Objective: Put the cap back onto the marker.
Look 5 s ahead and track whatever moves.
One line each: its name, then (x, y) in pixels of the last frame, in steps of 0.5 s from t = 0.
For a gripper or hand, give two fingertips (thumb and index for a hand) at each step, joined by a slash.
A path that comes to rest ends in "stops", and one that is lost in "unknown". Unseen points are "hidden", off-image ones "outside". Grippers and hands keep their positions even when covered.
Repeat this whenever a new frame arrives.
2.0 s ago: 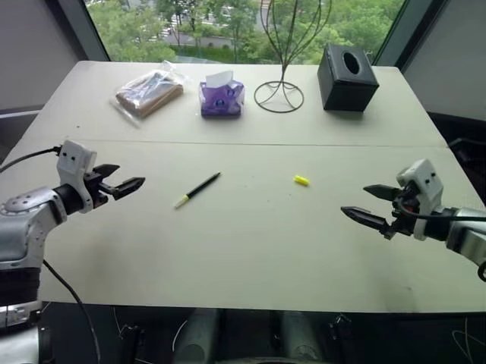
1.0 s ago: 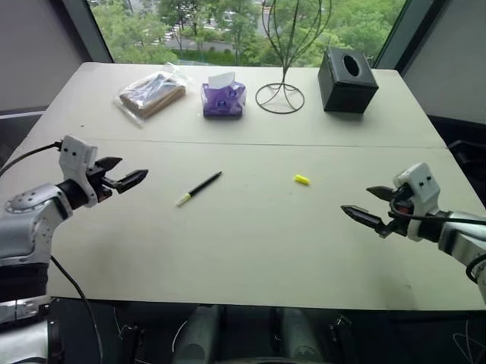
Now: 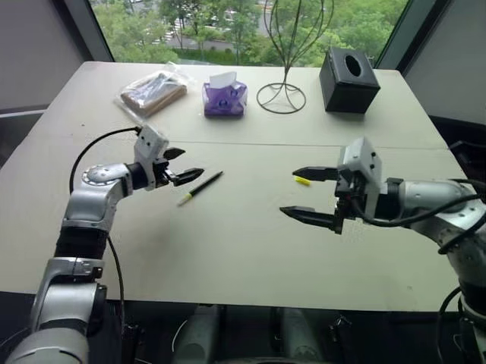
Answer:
black marker with pale yellow end: (198, 190) (198, 190) (198, 190) (198, 190) (198, 186) (194, 171) (198, 159) (196, 163) (177, 189) (183, 188) (202, 182)
yellow marker cap: (301, 180) (301, 180) (301, 180) (301, 180) (301, 180) (300, 180) (293, 178) (292, 178) (292, 178) (290, 177) (288, 171)
left gripper: (185, 151)/(204, 170) (204, 165)/(222, 183) (202, 173)/(219, 193) (202, 173)/(218, 192) (205, 177)/(208, 182) (199, 165)/(203, 170) (203, 153)/(207, 158) (201, 157)/(205, 163) (184, 183)/(188, 189) (190, 182)/(193, 188) (209, 177)/(211, 183)
right gripper: (292, 173)/(279, 209) (293, 174)/(278, 209) (293, 178)/(276, 211) (292, 177)/(275, 210) (297, 174)/(279, 205) (312, 164)/(291, 185) (305, 173)/(287, 191) (300, 172)/(285, 191) (298, 173)/(285, 189) (294, 175)/(291, 181) (291, 168)/(289, 175)
human hand: outside outside outside outside outside (476, 171)/(481, 183) (457, 176)/(469, 187) (454, 173)/(470, 183) (453, 174)/(459, 184) outside outside

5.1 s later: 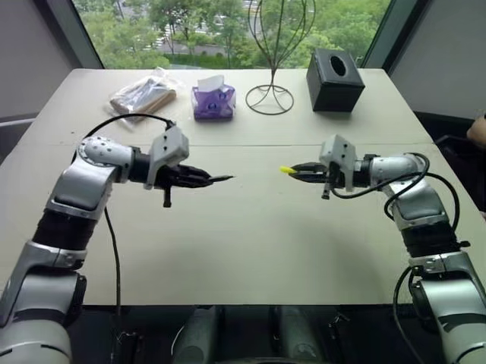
black marker with pale yellow end: (204, 181) (228, 179) (228, 180) (225, 180) (225, 180) (230, 181) (236, 183) (237, 183) (232, 179) (231, 179) (237, 185)
yellow marker cap: (288, 170) (274, 176) (271, 179) (268, 183) (268, 183) (268, 182) (267, 184) (265, 185) (259, 179) (257, 178) (262, 186)
left gripper: (211, 177)/(213, 183) (234, 175)/(235, 181) (235, 177)/(236, 183) (232, 177)/(234, 183) (232, 177)/(234, 183) (236, 178)/(237, 184) (242, 180)/(243, 186) (244, 181)/(244, 186) (238, 176)/(239, 182) (237, 176)/(238, 182) (243, 182)/(242, 188)
right gripper: (291, 168)/(289, 174) (278, 174)/(275, 181) (275, 176)/(272, 184) (271, 180)/(269, 187) (271, 180)/(269, 187) (271, 179)/(269, 187) (270, 181)/(268, 188) (268, 181)/(266, 188) (262, 175)/(259, 182) (261, 174)/(258, 182) (264, 172)/(261, 193)

